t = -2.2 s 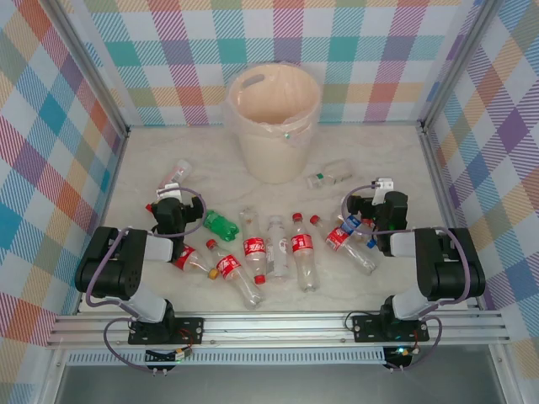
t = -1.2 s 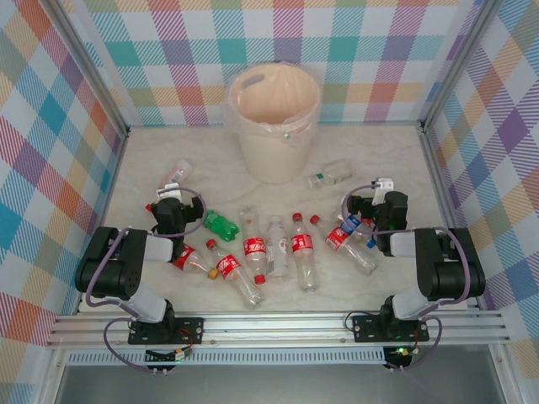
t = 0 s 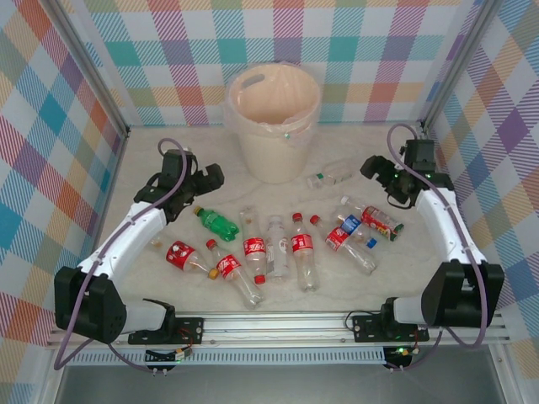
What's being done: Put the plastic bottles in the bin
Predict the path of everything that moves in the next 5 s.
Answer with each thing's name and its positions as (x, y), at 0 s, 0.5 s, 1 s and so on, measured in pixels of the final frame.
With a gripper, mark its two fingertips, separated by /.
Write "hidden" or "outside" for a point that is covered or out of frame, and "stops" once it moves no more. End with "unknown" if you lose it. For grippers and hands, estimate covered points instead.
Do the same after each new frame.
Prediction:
beige plastic bin: (275, 121) (275, 121) (275, 121) (275, 121) (275, 121) (277, 124) (281, 131) (281, 139) stops
clear bottle with green label: (332, 174) (332, 174) (332, 174) (333, 175) (335, 176) (344, 171) (360, 155) (370, 134) hidden hidden hidden
robot's left gripper: (188, 184)/(216, 174) (210, 183)/(234, 169) (198, 117)/(221, 102) (215, 115)/(237, 103) (225, 113)/(237, 107) (231, 111)/(238, 108) (232, 110)/(233, 109) (233, 114)/(234, 114) (236, 114)/(238, 113) stops
robot's right gripper: (365, 170)/(388, 187) (338, 167)/(356, 186) (333, 163)/(351, 182) (333, 165)/(350, 181) (334, 165)/(348, 177) (340, 164)/(353, 174) (368, 142)/(381, 152) (378, 126)/(390, 135) (322, 74)/(334, 79) (273, 115)/(287, 117) (269, 123)/(292, 123)

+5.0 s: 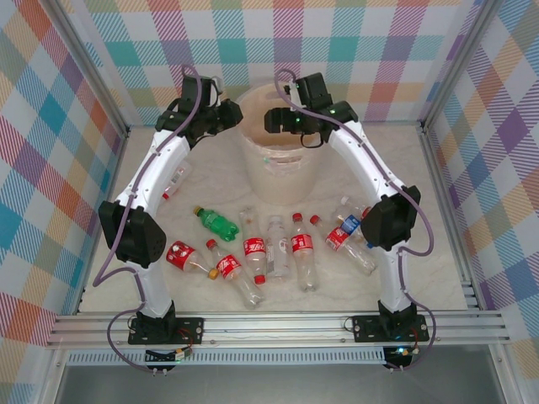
clear water bottle with red cap: (170, 184) (170, 184) (170, 184) (170, 184) (170, 184) (170, 183) (169, 183) (176, 166) (184, 145) (219, 146) (239, 140)
robot's left gripper: (236, 117)/(240, 115) (232, 121)/(246, 116) (178, 95)/(209, 89) (136, 177)/(162, 163) (146, 191)/(173, 183) (161, 192)/(185, 188) (165, 192)/(181, 190) (168, 187)/(184, 184) (180, 153)/(197, 151) (221, 153)/(234, 153) (244, 148)/(254, 147)
robot's right gripper: (269, 124)/(292, 123) (280, 101)/(306, 100) (356, 126)/(382, 134) (366, 154)/(390, 164) (368, 160)/(391, 172) (368, 160)/(391, 171) (368, 159)/(391, 172) (370, 155)/(393, 168) (352, 137)/(371, 146) (255, 114)/(272, 115) (244, 117)/(257, 119)

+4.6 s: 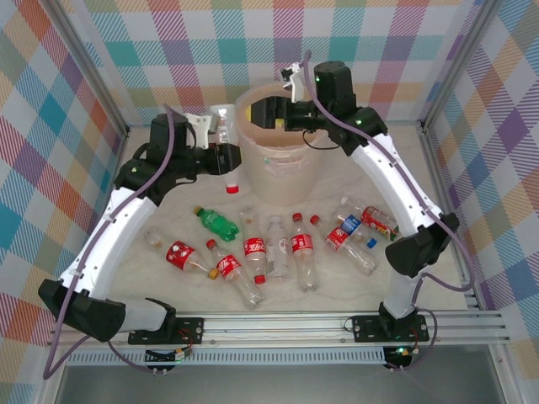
clear water bottle with red cap: (227, 146) (243, 139) (253, 135) (264, 130) (295, 103) (307, 99) (302, 111) (291, 124) (280, 137) (282, 143) (286, 146)
robot's left gripper: (229, 154)/(241, 154) (248, 146)/(257, 145) (258, 148)/(266, 146) (258, 142)/(275, 138) (234, 129)/(255, 121) (223, 143)/(246, 133) (225, 144)/(248, 135) (226, 144)/(249, 135) (229, 144)/(252, 135) stops
robot's right gripper: (248, 114)/(265, 115) (242, 118)/(255, 120) (239, 117)/(252, 118) (259, 108)/(269, 110) (299, 76)/(308, 83) (307, 80)/(319, 83) (297, 83)/(310, 83) (270, 112)/(284, 108) (267, 121)/(286, 115) (273, 101)/(294, 94) (339, 136)/(363, 135)

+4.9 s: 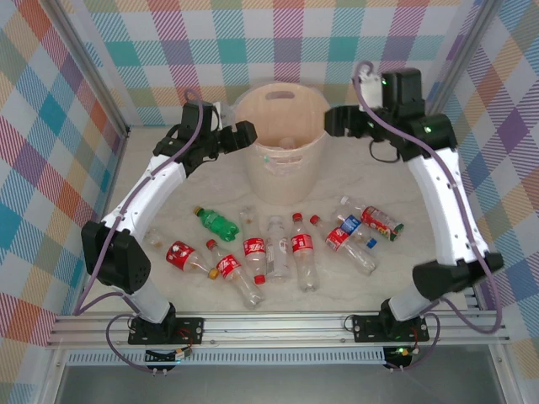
green bottle with yellow cap: (217, 223) (217, 223) (217, 223) (217, 223) (217, 223) (216, 219) (216, 201) (206, 159) (221, 138) (233, 137) (242, 139)
robot's left gripper: (229, 142)/(253, 134) (221, 135)/(248, 126) (192, 190)/(215, 175) (206, 228)/(224, 213) (213, 238)/(230, 223) (217, 237)/(232, 225) (218, 218)/(232, 208) (205, 180)/(220, 174) (218, 156)/(232, 151) (231, 162)/(243, 162) (240, 163)/(251, 165)
robot's right gripper: (326, 120)/(350, 117) (357, 172)/(379, 179) (353, 156)/(373, 165) (353, 162)/(373, 171) (359, 163)/(378, 172) (365, 165)/(385, 174) (370, 169)/(391, 178) (359, 169)/(378, 175) (299, 151)/(317, 149) (251, 139)/(270, 137) (234, 137)/(251, 137)

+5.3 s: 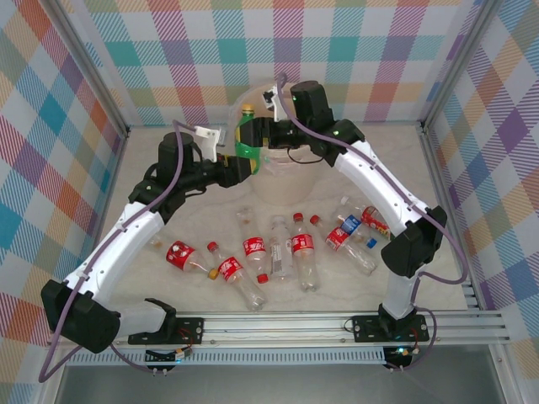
green bottle with yellow cap: (248, 141) (269, 117) (290, 94) hidden hidden hidden hidden hidden hidden hidden hidden
red-labelled bottle with yellow cap: (179, 253) (179, 253) (179, 253) (179, 253) (179, 253) (179, 253) (179, 253) (183, 250) (183, 246) (183, 211) (188, 165)
robot's left gripper: (242, 161)/(253, 163) (236, 158)/(258, 162) (188, 196)/(216, 181) (170, 242)/(196, 220) (170, 258)/(195, 235) (173, 260)/(197, 237) (181, 268)/(200, 244) (192, 272)/(206, 250) (193, 270)/(204, 253) (190, 239)/(204, 224) (194, 183)/(211, 173)
robot's right gripper: (237, 137)/(250, 137) (247, 109)/(261, 108) (279, 90)/(296, 90) (277, 121)/(294, 120) (274, 124)/(295, 122) (271, 117)/(294, 114) (294, 113)/(320, 111) (332, 141)/(358, 144) (338, 162)/(364, 167) (345, 162)/(373, 170) (332, 145)/(357, 151)

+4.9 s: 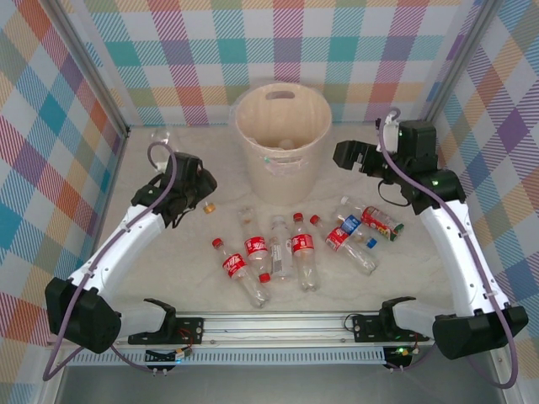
red-labelled bottle with yellow cap: (183, 168) (210, 151) (239, 157) (259, 161) (263, 157) (281, 121) (302, 79) (291, 110) (286, 128) (287, 134) (296, 125)
robot's left gripper: (191, 193)/(207, 182) (216, 177)/(232, 171) (247, 185)/(261, 185) (259, 187)/(272, 190) (253, 184)/(274, 189) (222, 157)/(246, 155) (211, 135)/(226, 118) (227, 139)/(241, 124) (234, 141)/(247, 129) (238, 140)/(251, 129) (224, 144)/(245, 130)
robot's right gripper: (337, 150)/(364, 156) (269, 138)/(289, 141) (250, 141)/(268, 143) (246, 132)/(264, 135) (251, 131)/(264, 133) (279, 92)/(292, 94) (304, 51)/(319, 54) (282, 84)/(298, 83) (274, 105)/(291, 103) (277, 114)/(294, 112) (290, 99)/(308, 97)

